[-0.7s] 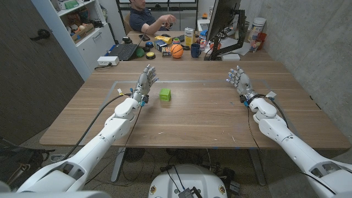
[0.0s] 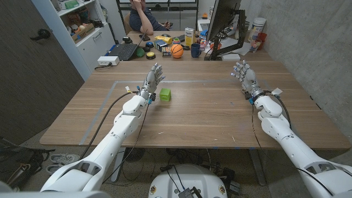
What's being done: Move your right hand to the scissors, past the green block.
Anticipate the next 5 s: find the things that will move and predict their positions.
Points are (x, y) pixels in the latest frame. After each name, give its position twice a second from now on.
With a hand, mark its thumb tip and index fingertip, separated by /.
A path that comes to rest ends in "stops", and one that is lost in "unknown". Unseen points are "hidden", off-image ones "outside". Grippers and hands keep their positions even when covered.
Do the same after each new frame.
right robot hand: (244, 61)/(237, 63) (247, 49)/(242, 51) (248, 43)/(246, 42) (247, 43)/(251, 38) (243, 47)/(253, 39) (239, 55)/(253, 42) (238, 62)/(253, 49) (241, 72)/(253, 59) (243, 82)/(253, 69) (243, 88)/(251, 77) (243, 91)/(248, 82)

